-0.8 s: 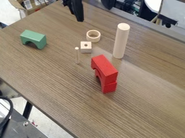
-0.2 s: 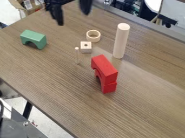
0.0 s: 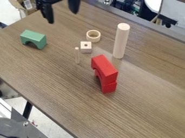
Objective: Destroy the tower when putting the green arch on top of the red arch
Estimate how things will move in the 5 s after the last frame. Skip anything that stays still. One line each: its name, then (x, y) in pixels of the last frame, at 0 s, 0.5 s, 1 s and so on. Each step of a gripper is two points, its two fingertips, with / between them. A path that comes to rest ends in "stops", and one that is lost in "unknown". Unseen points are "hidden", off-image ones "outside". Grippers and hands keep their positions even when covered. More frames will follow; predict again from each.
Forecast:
green arch block: (34, 39) (34, 39) (34, 39) (34, 40) (33, 40) (37, 17) (59, 2) (81, 18) (98, 35) (105, 50) (106, 57)
black robot gripper: (51, 23)/(75, 13) (43, 32)/(64, 23) (35, 35)/(53, 26) (31, 43)/(48, 33) (29, 49)/(42, 39) (32, 26)/(45, 16) (53, 10)/(67, 1) (73, 29)/(90, 19) (89, 47)/(108, 36) (96, 61)/(114, 50) (98, 68)/(116, 57)

